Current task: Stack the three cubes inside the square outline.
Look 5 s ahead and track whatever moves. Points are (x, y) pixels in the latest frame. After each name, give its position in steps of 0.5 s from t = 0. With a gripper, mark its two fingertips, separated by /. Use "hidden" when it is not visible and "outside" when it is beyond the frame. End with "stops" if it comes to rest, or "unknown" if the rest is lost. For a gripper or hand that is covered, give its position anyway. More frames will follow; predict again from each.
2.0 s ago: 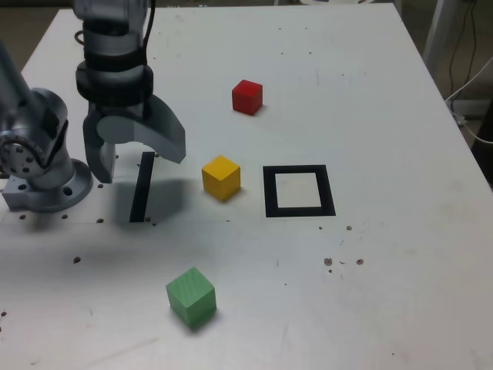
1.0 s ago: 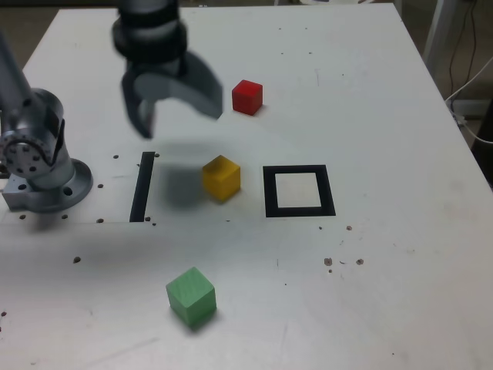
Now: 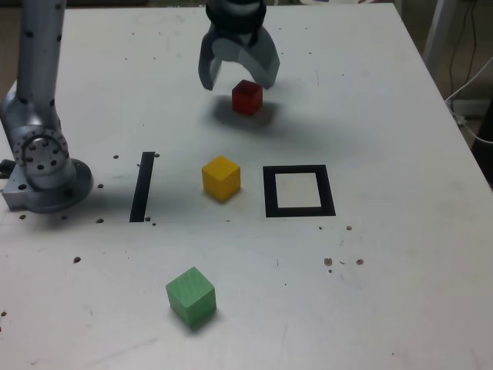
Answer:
red cube: (247, 97) (245, 98) (244, 97) (249, 93) (270, 101) (278, 164) (302, 173) (301, 171) (299, 177) stops
gripper: (266, 102)/(216, 85) (257, 113)/(222, 101) (253, 110)/(235, 105) (256, 99)/(243, 96) (282, 106)/(266, 103) (281, 176)/(264, 174) (301, 177)/(287, 180) (300, 175)/(286, 178) (303, 183)/(284, 184) (321, 181)/(277, 183) (330, 171)/(266, 173)

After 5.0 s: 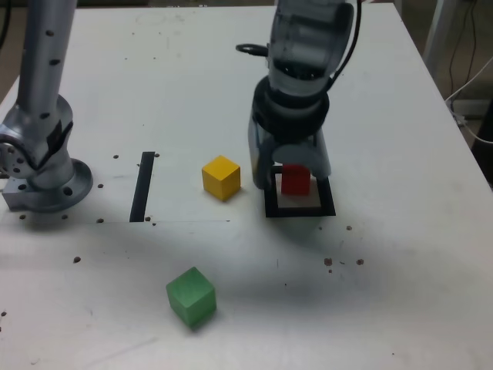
yellow cube: (221, 178) (221, 178) (221, 178) (221, 178) (222, 178) (224, 179) (241, 164) (265, 135) (290, 140) (295, 150) (296, 153)
gripper: (330, 171)/(266, 173) (282, 139)/(215, 138) (233, 148)/(174, 161) (243, 169)/(190, 185) (234, 177)/(198, 189) (227, 185)/(207, 192) (239, 171)/(226, 174) (266, 130)/(254, 131) (289, 146)/(276, 146) (296, 157)/(281, 156) (314, 161)/(281, 158)

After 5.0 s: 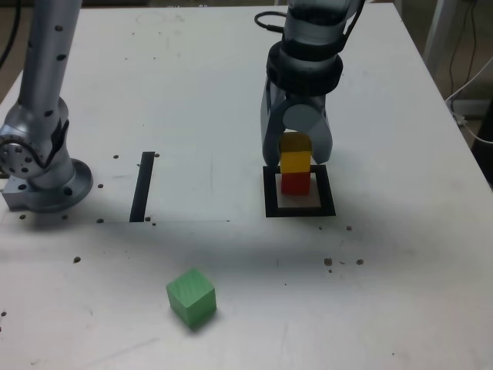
green cube: (191, 296) (191, 296) (191, 296) (191, 296) (191, 296) (191, 296) (191, 296) (191, 296) (194, 294) (198, 280) (212, 239)
gripper: (314, 161)/(281, 158) (346, 161)/(280, 156) (314, 144)/(244, 135) (230, 194)/(152, 181) (210, 243)/(126, 247) (244, 247)/(169, 274) (226, 265)/(153, 291) (226, 293)/(158, 317) (221, 293)/(175, 311) (197, 301)/(186, 305) (206, 237)/(198, 239)

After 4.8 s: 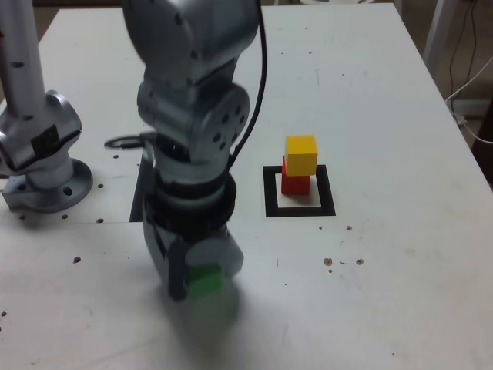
green cube: (201, 272) (229, 189) (257, 106) (272, 114) (288, 123) (303, 132) stops
gripper: (192, 277)/(185, 280) (243, 132)/(234, 134) (252, 112)/(244, 111) (278, 132)/(270, 131) (292, 130)/(284, 129) (298, 139)/(288, 139) (341, 141)/(284, 138) (343, 131)/(272, 128) (264, 108)/(190, 106) (193, 141)/(121, 132) (173, 172)/(104, 163)

